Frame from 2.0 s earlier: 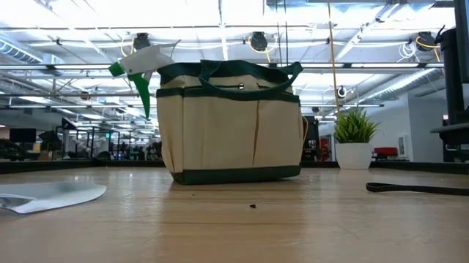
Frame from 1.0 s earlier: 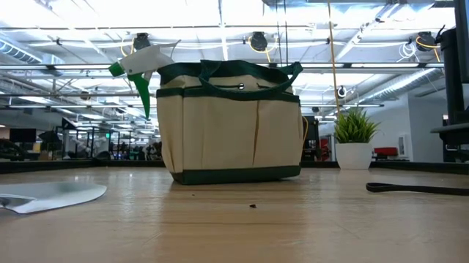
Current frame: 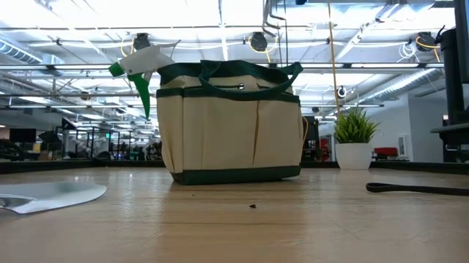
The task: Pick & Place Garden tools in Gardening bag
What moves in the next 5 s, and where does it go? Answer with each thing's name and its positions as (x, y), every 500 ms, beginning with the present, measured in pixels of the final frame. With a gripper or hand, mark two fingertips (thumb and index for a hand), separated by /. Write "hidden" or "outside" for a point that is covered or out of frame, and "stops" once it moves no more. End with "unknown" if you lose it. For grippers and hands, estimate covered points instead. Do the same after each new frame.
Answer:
hand rake with wooden handle: (274, 9) (244, 15) (224, 23) (215, 43) (208, 63) (209, 67) (214, 66) (220, 75) hidden hidden hidden
robot's right gripper: outside outside outside/(216, 3) (210, 2)/(209, 7) (205, 35)/(206, 40) (205, 35)/(207, 38) (213, 29)/(216, 33) (215, 49)/(218, 52) (220, 56)/(224, 59) (205, 62)/(210, 66) (198, 48)/(210, 56)

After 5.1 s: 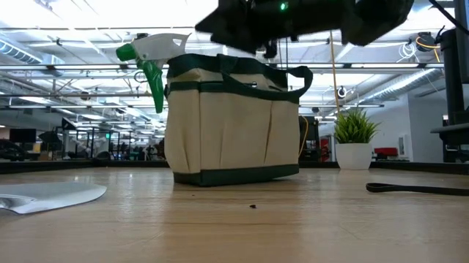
robot's right gripper: (199, 33)/(212, 43) outside outside outside outside outside (359, 3)/(359, 3) (353, 12)/(353, 12) stops

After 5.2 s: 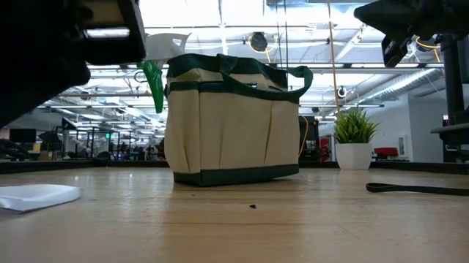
trowel with wooden handle: (23, 198) (16, 197) (10, 197) (10, 197) (10, 197) (10, 197) (10, 197) (10, 197) (9, 198) (10, 199) (44, 202)
robot's left gripper: outside outside (12, 201)/outside (10, 202)/outside (8, 203)/outside outside outside outside (21, 209)/outside outside outside

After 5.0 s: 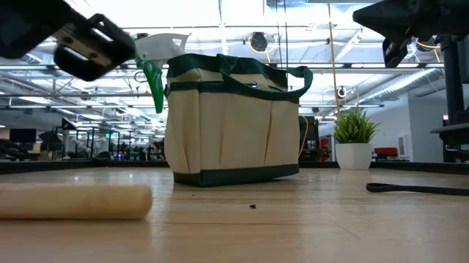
trowel with wooden handle: (44, 202) (45, 190) (45, 194) (45, 194) (45, 194) (45, 125) (44, 56) hidden hidden hidden hidden
robot's left gripper: outside (41, 38)/(39, 36) (109, 84)/(87, 62) (122, 177)/(80, 169) (128, 202)/(114, 206) (91, 210)/(84, 210) (119, 74)/(115, 61) outside outside outside outside

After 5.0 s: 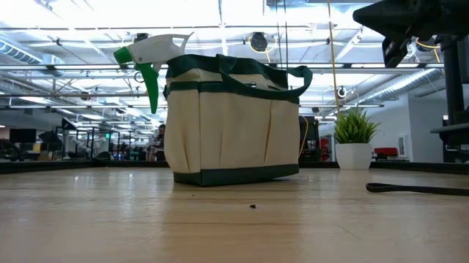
trowel with wooden handle: hidden hidden (212, 4) (219, 18) (225, 39) (223, 53) (220, 63) (220, 69) (223, 73) hidden hidden
robot's left gripper: outside outside outside outside outside (235, 4)/outside (231, 29)/(226, 24) (232, 31)/(228, 25) (235, 45)/(226, 32) (228, 21)/(213, 1) outside

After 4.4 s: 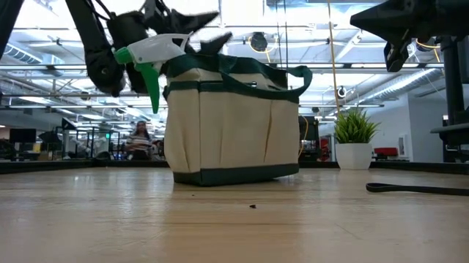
hand on the left: outside outside (111, 147)/(110, 151) (101, 151)/(99, 156) (91, 152)/(89, 158) (85, 150)/(82, 156) (81, 149)/(78, 156) (75, 150)/(72, 156) (90, 146)/(88, 153) outside outside
hand on the right: outside outside (125, 157)/(126, 160) (122, 154)/(123, 158) (120, 152)/(121, 156) (120, 152)/(121, 156) (123, 151)/(125, 156) (130, 148)/(132, 153) (144, 146)/(147, 152) (136, 150)/(136, 156) (128, 154)/(125, 160)
robot's left gripper: (231, 32)/(216, 13) outside outside outside (200, 11)/outside (169, 19)/outside (159, 31)/(141, 5) stops
robot's right gripper: (348, 21)/(348, 21) (348, 20)/(348, 20) (352, 16)/(352, 16) outside outside outside outside outside outside outside outside

